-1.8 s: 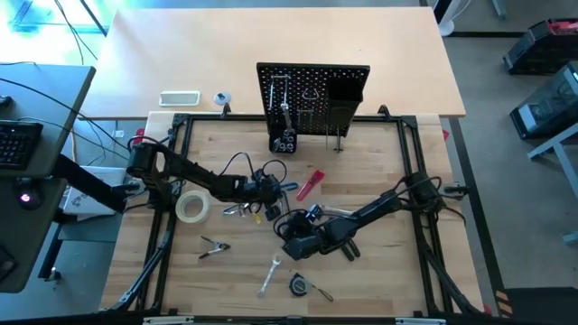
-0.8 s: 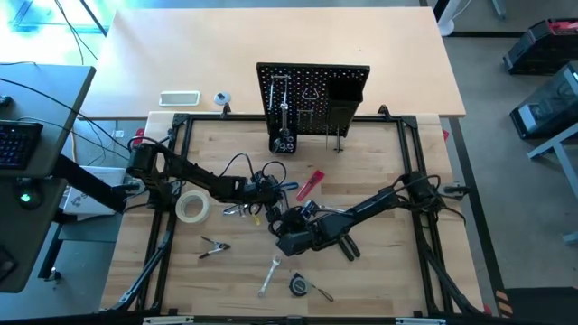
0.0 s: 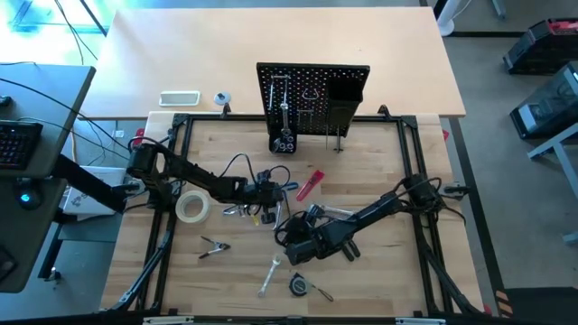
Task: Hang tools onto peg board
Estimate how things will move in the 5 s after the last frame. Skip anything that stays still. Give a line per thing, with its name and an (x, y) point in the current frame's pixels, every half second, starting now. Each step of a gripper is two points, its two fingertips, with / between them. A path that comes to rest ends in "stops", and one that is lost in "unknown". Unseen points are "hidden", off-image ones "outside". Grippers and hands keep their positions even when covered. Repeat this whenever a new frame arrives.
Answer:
robot's left gripper: (282, 197)/(283, 198) (284, 194)/(284, 195) (270, 209)/(271, 215) (271, 218)/(273, 227) (276, 220)/(279, 228) (271, 224)/(274, 232) (257, 220)/(260, 228) (257, 217)/(260, 226) (261, 216)/(264, 226) stops
robot's right gripper: (289, 228)/(295, 219) (293, 225)/(298, 214) (294, 215)/(297, 204) (284, 203)/(286, 192) (279, 212)/(279, 200) (282, 205)/(283, 194) stops

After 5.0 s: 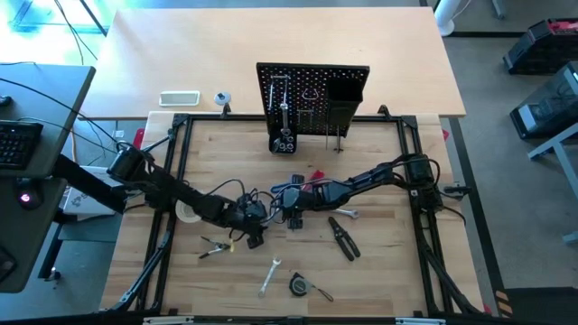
silver combination wrench: (271, 217) (272, 215) (271, 213) (270, 211) (268, 200) (266, 170) (265, 143) (264, 132) (262, 128) (260, 122) (261, 116)
robot's left gripper: (263, 217)/(267, 227) (264, 222)/(265, 225) (263, 222)/(263, 223) (263, 215)/(263, 215) (264, 204)/(264, 204) (266, 174)/(266, 174) (265, 142)/(265, 142) (267, 130)/(267, 130) (264, 129)/(264, 129) (261, 124)/(261, 124) (259, 118)/(259, 118)
robot's right gripper: (282, 207)/(283, 196) (282, 207)/(283, 196) (282, 209)/(282, 198) (285, 199)/(286, 187) (296, 187)/(299, 175) (314, 186)/(318, 174) (323, 196)/(327, 184) (330, 198)/(335, 186) stops

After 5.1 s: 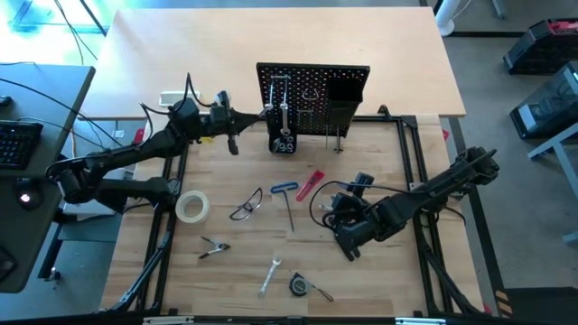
silver combination wrench: (261, 116) (265, 109) (279, 110) (273, 111) (273, 111) (278, 110) (277, 111) (276, 112) (274, 112) stops
robot's left gripper: (259, 117)/(259, 117) (264, 111)/(264, 111) (263, 115)/(265, 122) (266, 165)/(265, 174) (283, 208)/(280, 218) (307, 211)/(305, 221) (313, 205)/(312, 214) (311, 206)/(310, 215) (308, 206)/(307, 211) (309, 212)/(309, 214) (308, 213)/(308, 215)
robot's right gripper: (331, 195)/(337, 184) (331, 195)/(337, 184) (332, 196)/(338, 185) (334, 214)/(339, 203) (335, 213)/(340, 203) (338, 212)/(342, 204) (333, 213)/(335, 208) (323, 214)/(324, 212) (321, 214)/(322, 212) (319, 214)/(320, 212) (325, 213)/(326, 209)

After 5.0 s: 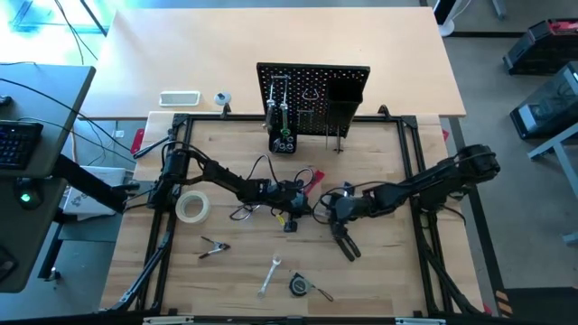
silver combination wrench: hidden hidden (335, 213) (330, 214) (323, 211) (312, 195) (294, 175) (294, 169) (294, 170) stops
robot's left gripper: (308, 213)/(308, 215) (308, 213)/(308, 215) (310, 213)/(310, 215) (310, 211)/(310, 213) (298, 190)/(298, 195) (279, 163)/(279, 169) (265, 160)/(266, 165) (279, 167)/(279, 173) (286, 162)/(287, 169) (294, 165)/(295, 172) (295, 169)/(295, 170)
robot's right gripper: (325, 213)/(326, 209) (334, 221)/(337, 211) (335, 221)/(336, 216) (333, 220)/(333, 218) (327, 216)/(328, 214) (313, 201)/(313, 200) (303, 174)/(305, 172) stops

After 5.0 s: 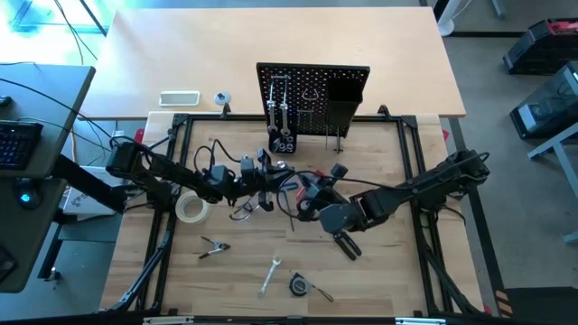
silver combination wrench: (293, 173) (293, 177) (295, 181) (299, 186) (322, 193) (337, 201) (332, 208) (325, 203) (328, 194) (343, 182) (348, 171)
robot's left gripper: (295, 169)/(295, 170) (295, 169)/(295, 171) (296, 172)/(296, 173) (296, 183)/(296, 183) (298, 187)/(298, 188) (301, 180)/(301, 180) (318, 193)/(318, 193) (321, 194)/(321, 194) (321, 188)/(319, 193) (317, 175)/(314, 187) (312, 184)/(307, 196)
robot's right gripper: (300, 177)/(302, 175) (297, 181)/(299, 178) (297, 182)/(299, 180) (302, 184)/(304, 182) (307, 184)/(308, 182) (335, 190)/(339, 185) (316, 204)/(319, 198) (309, 201)/(311, 196) (317, 193)/(317, 193) (337, 175)/(337, 175) (343, 174)/(343, 174)

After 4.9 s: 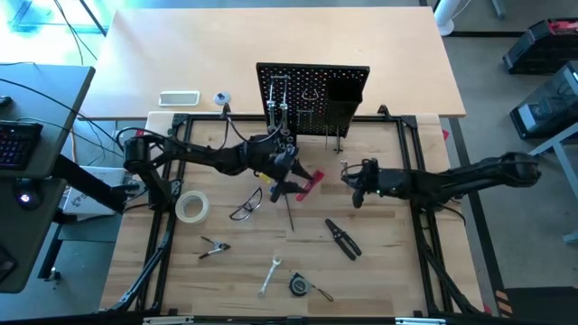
silver combination wrench: (348, 172) (350, 166) (345, 165) (340, 164) (342, 162) (342, 158) (340, 153) stops
robot's left gripper: (313, 181)/(308, 193) (313, 190)/(308, 202) (314, 191)/(309, 203) (313, 191)/(308, 203) (312, 193)/(306, 205) (312, 191)/(307, 204) (312, 191)/(307, 203) (312, 191)/(307, 203) (311, 192)/(306, 204) (308, 195)/(303, 206) (302, 199)/(298, 210)
robot's right gripper: (341, 177)/(341, 177) (343, 170)/(343, 170) (339, 173)/(339, 173) (331, 170)/(331, 170) (334, 166)/(334, 166) (337, 162)/(337, 162) (335, 157)/(335, 157) (337, 155)/(338, 154) (337, 155)/(340, 150) (337, 159)/(342, 152) (338, 160)/(342, 153)

